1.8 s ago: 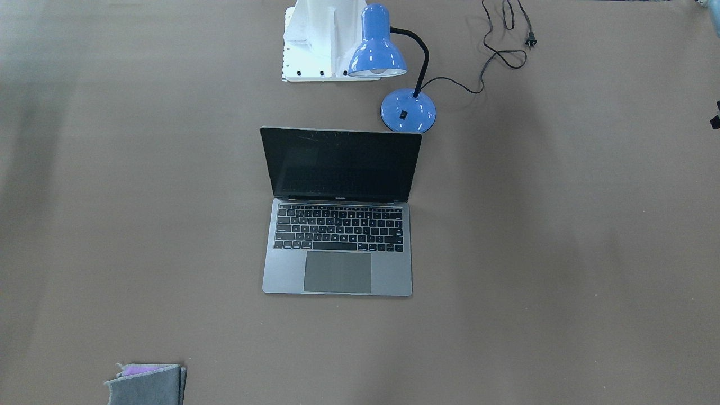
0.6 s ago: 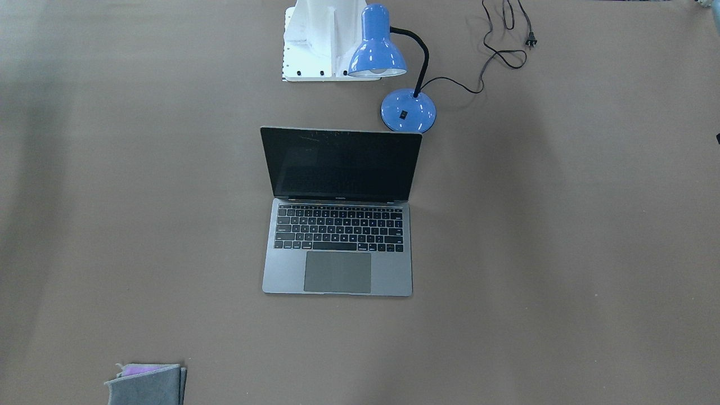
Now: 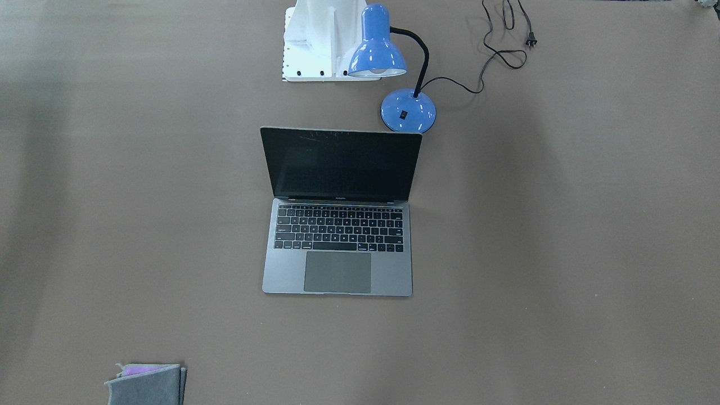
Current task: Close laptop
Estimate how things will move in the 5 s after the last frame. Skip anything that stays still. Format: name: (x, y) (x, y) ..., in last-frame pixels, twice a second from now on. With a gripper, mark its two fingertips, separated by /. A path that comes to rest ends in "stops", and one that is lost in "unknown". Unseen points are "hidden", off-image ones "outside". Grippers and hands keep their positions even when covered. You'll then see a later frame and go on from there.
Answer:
robot's left gripper: outside outside outside/(695, 172) (672, 193)/(635, 172) (589, 176)/(588, 175) (519, 156)/(519, 156) (468, 139)/(468, 139) (436, 132)/(436, 132) (419, 131)/(419, 131) (406, 130)/(406, 130) (402, 129)/(402, 129)
robot's right gripper: outside outside outside outside (13, 111)/(13, 111) (82, 111)/(82, 111) (167, 114)/(167, 114) (217, 105)/(217, 105) (253, 98)/(253, 98) (270, 103)/(270, 103) (274, 115)/(274, 115)

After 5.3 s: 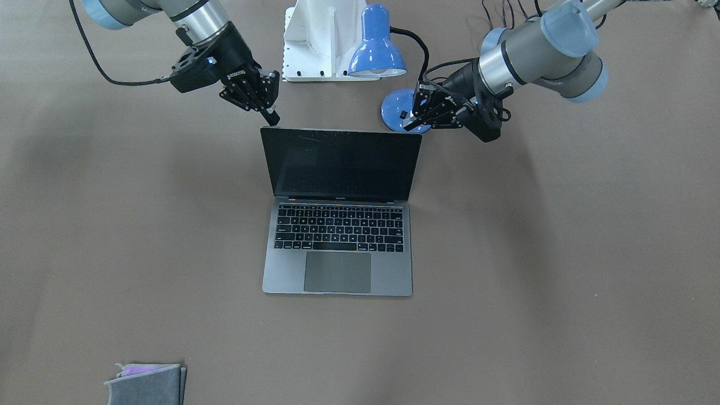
grey laptop: (340, 210) (340, 215) (340, 219) (340, 227) (339, 237) (339, 245) stops
robot's left gripper: (401, 129)/(401, 129) (401, 131)/(401, 131) (398, 143)/(398, 143) (402, 168)/(402, 168) (405, 186)/(405, 186) (401, 211)/(401, 211) (403, 245)/(403, 245) (412, 269)/(412, 269) (404, 268)/(404, 268) (411, 259)/(411, 259) (477, 235)/(465, 233)
robot's right gripper: (277, 123)/(277, 123) (274, 139)/(274, 139) (269, 146)/(269, 146) (269, 158)/(269, 158) (269, 174)/(269, 174) (268, 201)/(268, 201) (269, 229)/(269, 229) (268, 248)/(268, 248) (267, 253)/(267, 253) (243, 253)/(243, 253) (161, 249)/(159, 248)

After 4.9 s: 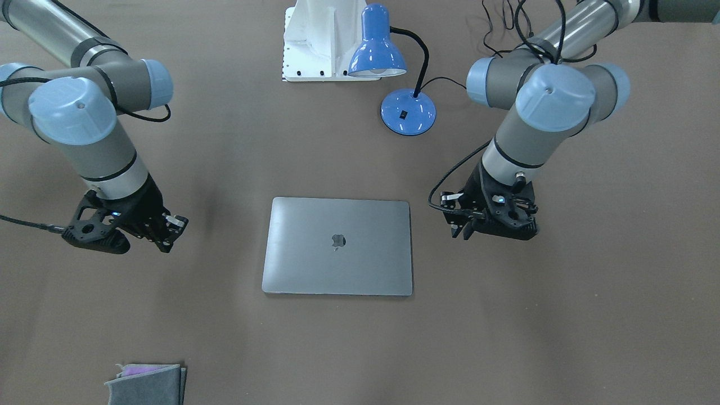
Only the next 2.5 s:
robot's left gripper: (457, 239)/(453, 239) (584, 229)/(539, 219) (700, 218)/(644, 203) outside/(715, 179) outside outside
robot's right gripper: (175, 248)/(174, 248) (98, 247)/(65, 246) outside outside outside outside

